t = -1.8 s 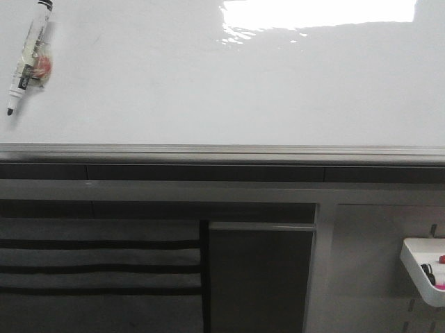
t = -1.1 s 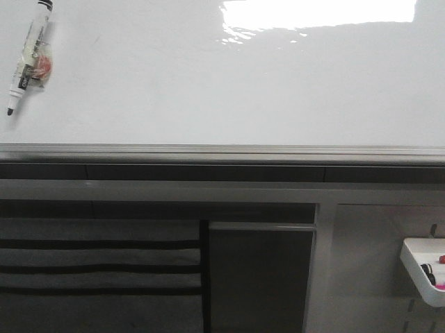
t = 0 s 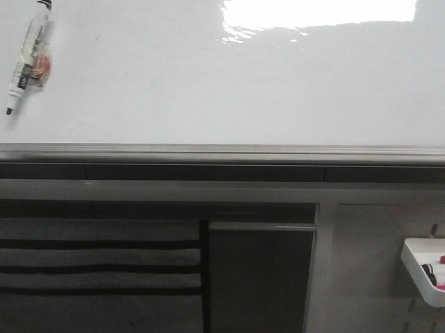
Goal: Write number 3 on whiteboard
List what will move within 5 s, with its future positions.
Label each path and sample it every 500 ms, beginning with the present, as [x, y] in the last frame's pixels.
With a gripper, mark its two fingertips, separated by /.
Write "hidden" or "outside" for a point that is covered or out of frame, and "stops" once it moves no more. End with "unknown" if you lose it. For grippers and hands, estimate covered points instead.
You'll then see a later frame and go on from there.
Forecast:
white marker with taped red magnet: [31, 57] [31, 57] [31, 57] [31, 57] [31, 57] [31, 57] [31, 57] [31, 57] [31, 57] [27, 49] [23, 41]
left gripper: outside outside outside outside outside outside outside [4, 64]/[0, 54] [44, 89]/[29, 50] [37, 84]/[25, 47] [29, 79]/[21, 43]

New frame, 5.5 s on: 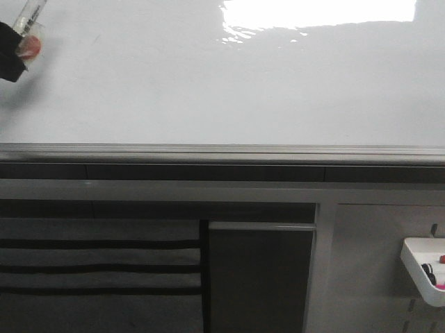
white marker with taped red magnet: [19, 33] [50, 47] [81, 61] [111, 74] [111, 74] [127, 59] hidden hidden [376, 1] [300, 8] [295, 23]
left gripper: [21, 74]/[17, 40] [33, 95]/[33, 54] [46, 116]/[50, 68] [58, 137]/[67, 82] [59, 137]/[67, 81] [59, 136]/[67, 80] outside outside outside outside outside
right gripper: outside outside outside [149, 78]/[129, 53] [153, 72]/[134, 47] [156, 67]/[138, 42] outside outside outside outside [323, 22]/[341, 22]

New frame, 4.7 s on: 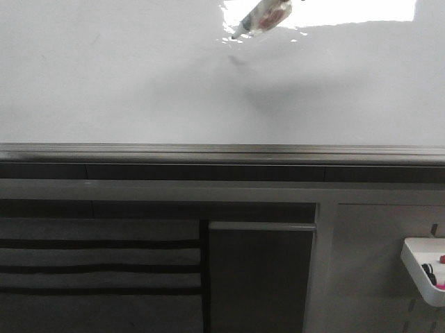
white marker with taped red magnet: [269, 10] [312, 31] [313, 57] [259, 69] [263, 15] [247, 1] [207, 3] [207, 3] [207, 3] [180, 6] [78, 21]
left gripper: outside outside outside outside outside outside [102, 18]/[90, 3] [183, 49]/[174, 17] [182, 42]/[172, 16] [161, 46]/[150, 20] [79, 54]/[67, 33]
right gripper: outside [323, 22]/[341, 22] [321, 49]/[341, 48] [265, 64]/[286, 61] outside outside outside outside outside outside outside

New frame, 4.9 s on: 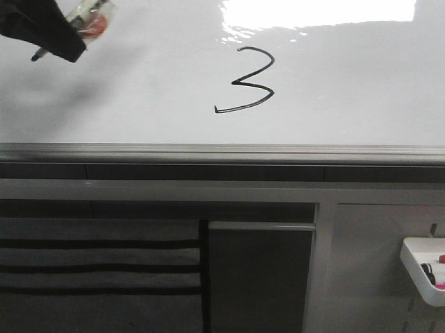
white marker with taped red magnet: [81, 19] [69, 32] [58, 45] [51, 53] stops
left gripper: [80, 55]/[68, 33] [73, 51]/[61, 32] [66, 47]/[53, 30] [62, 45]/[49, 29] outside outside outside outside outside outside outside

